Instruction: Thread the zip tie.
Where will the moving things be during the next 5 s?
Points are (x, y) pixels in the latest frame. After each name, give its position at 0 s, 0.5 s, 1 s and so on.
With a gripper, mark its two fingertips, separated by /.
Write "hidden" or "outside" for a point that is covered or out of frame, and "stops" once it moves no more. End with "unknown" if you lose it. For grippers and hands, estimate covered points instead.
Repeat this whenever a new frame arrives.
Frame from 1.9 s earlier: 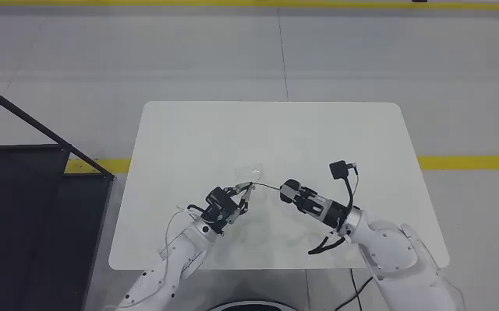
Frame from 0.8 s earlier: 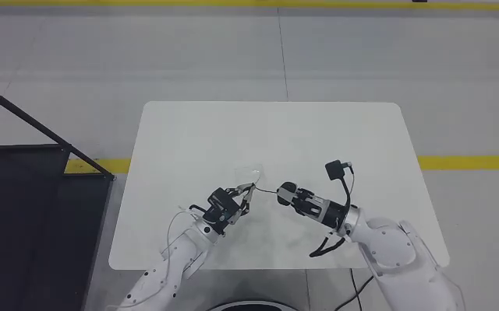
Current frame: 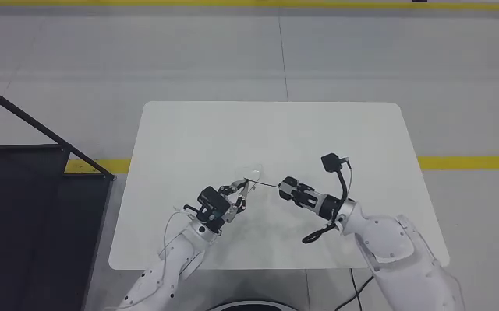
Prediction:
black zip tie: (247, 185) (249, 187) (250, 187) (252, 188) (250, 187) (243, 181) (247, 182) (251, 183) (254, 184) (255, 185) (259, 180)
black zip tie: (263, 183) (261, 186) (264, 185) (263, 186) (258, 184) (247, 179) (247, 178) (248, 177) (249, 177) (249, 177) (257, 169)
robot's right gripper: (279, 184)/(280, 184) (276, 185)/(277, 185) (279, 185)/(279, 185) (277, 187)/(277, 187) (276, 185)/(276, 185) (278, 191)/(290, 186) (277, 196)/(290, 185) (262, 202)/(278, 184) (254, 195)/(263, 186) (257, 191)/(258, 191) (259, 190)/(259, 190)

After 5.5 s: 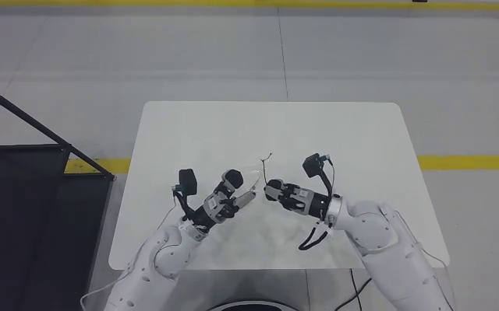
black zip tie: (264, 173) (270, 174) (276, 173) (281, 181) (280, 188) (275, 192) (270, 193) (271, 193) (285, 187) (299, 181) (294, 181)
black zip tie: (267, 158) (276, 155) (285, 153) (292, 164) (287, 173) (278, 179) (272, 181) (270, 183) (272, 187) (274, 192) (267, 194)
robot's left gripper: (235, 171)/(253, 196) (233, 173)/(243, 197) (237, 175)/(246, 195) (246, 182)/(238, 189) (250, 183)/(240, 189) (260, 188)/(248, 185) (261, 187)/(255, 186) (259, 187)/(259, 187) (261, 194)/(261, 194) stops
robot's right gripper: (264, 188)/(264, 187) (271, 187)/(271, 187) (272, 183)/(272, 183) (284, 189)/(285, 189) (284, 190)/(284, 189) (281, 194)/(281, 193) (276, 194)/(276, 194) (279, 192)/(279, 192) (303, 175)/(304, 175) (315, 170)/(316, 170) (302, 173)/(302, 173)

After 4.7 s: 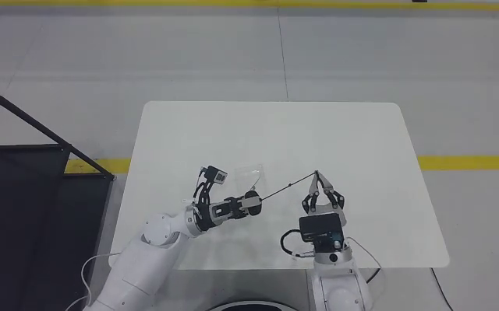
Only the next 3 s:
black zip tie: (304, 178) (288, 183) (272, 189) (262, 192) hidden hidden hidden
black zip tie: (274, 194) (262, 195) (249, 197) (241, 196) (240, 192) (239, 188) (239, 186)
robot's left gripper: (262, 199)/(262, 199) (255, 190)/(247, 188) (221, 180)/(203, 184) (214, 175)/(197, 180) (202, 174)/(182, 180) (206, 174)/(187, 178) (206, 174)/(187, 178)
robot's right gripper: (316, 170)/(317, 170) (293, 177)/(293, 177) (272, 195)/(272, 195) (269, 198)/(269, 198) (268, 195)/(269, 194) (269, 190)/(270, 189) (265, 192)/(270, 187)

